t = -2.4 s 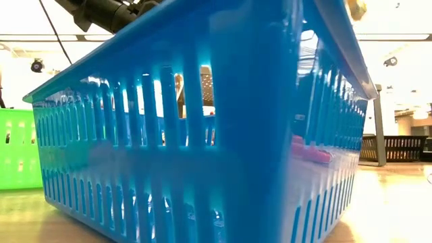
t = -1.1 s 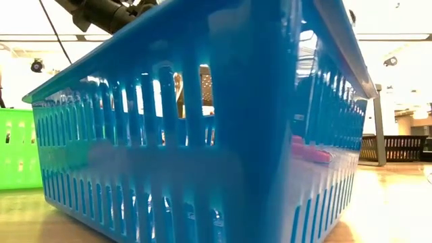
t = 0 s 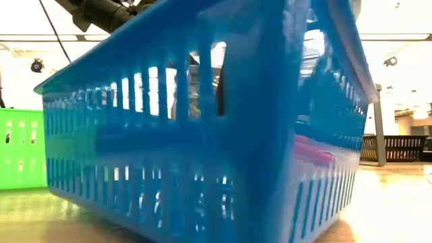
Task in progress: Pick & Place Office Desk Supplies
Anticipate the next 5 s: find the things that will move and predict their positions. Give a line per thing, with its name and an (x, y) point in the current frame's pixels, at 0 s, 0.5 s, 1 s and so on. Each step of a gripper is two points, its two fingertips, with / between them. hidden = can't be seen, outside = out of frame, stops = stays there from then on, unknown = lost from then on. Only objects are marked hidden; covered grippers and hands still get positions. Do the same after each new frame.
blue plastic basket: (212, 115) (219, 126) (226, 129) (231, 131) stops
thin yellow and green packet: (206, 96) (234, 202) (241, 202) (246, 201) stops
right gripper: (204, 103)/(221, 112) (207, 111)/(238, 139) (192, 72)/(235, 90) (201, 26)/(235, 48) outside outside outside outside outside outside outside

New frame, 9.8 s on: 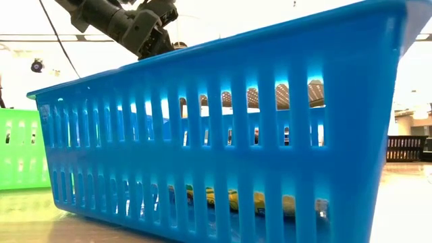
yellow and green box: hidden hidden (221, 5) (234, 95) (240, 125) (228, 125) (210, 140) (198, 152) (186, 177) (173, 202) (173, 202)
right gripper: outside outside outside (248, 76)/(271, 81) (248, 120)/(262, 134) (228, 111)/(248, 115) (221, 100)/(261, 104) (204, 48)/(232, 66) outside outside outside

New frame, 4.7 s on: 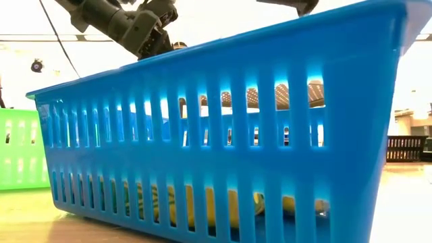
left gripper: (177, 88)/(190, 82) (175, 89)/(188, 84) (173, 90)/(186, 85) (169, 92)/(183, 87) (166, 95)/(180, 90) (159, 98)/(174, 94) (149, 104)/(166, 100) (132, 115)/(153, 111) (116, 126)/(140, 122) (106, 138)/(134, 134) (102, 145)/(129, 141)

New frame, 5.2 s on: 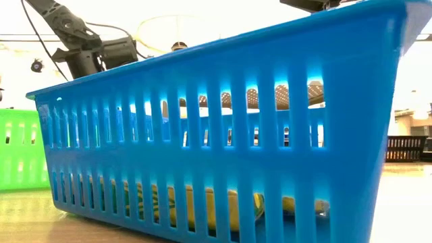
yellow and green box: hidden hidden hidden hidden hidden (145, 58) (156, 45) (169, 18) (164, 10) (158, 2) (166, 67)
left gripper: (101, 146)/(128, 142) (102, 154)/(122, 151) (104, 155)/(116, 153) (105, 148)/(117, 145) (114, 108)/(125, 103) (133, 69)/(141, 62) (141, 55)/(149, 46) (153, 28)/(162, 15) outside outside outside

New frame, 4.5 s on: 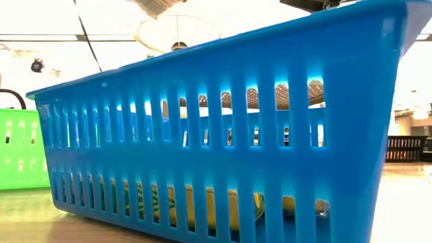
blue plastic basket: (231, 131) (231, 131) (231, 131) (185, 138) stops
thin yellow and green packet: (246, 201) (246, 201) (246, 201) (205, 198) stops
yellow and green box: (173, 202) (173, 202) (173, 202) (147, 198) stops
yellow and green box: (158, 2) (166, 67) (170, 107) (193, 123) (199, 118) (197, 138) stops
left gripper: outside outside (150, 123)/(185, 103) (145, 132)/(188, 109) (150, 127)/(189, 105) (146, 100)/(182, 86) (134, 50)/(140, 43) (52, 83)/(61, 79) (5, 108)/(20, 105) outside outside

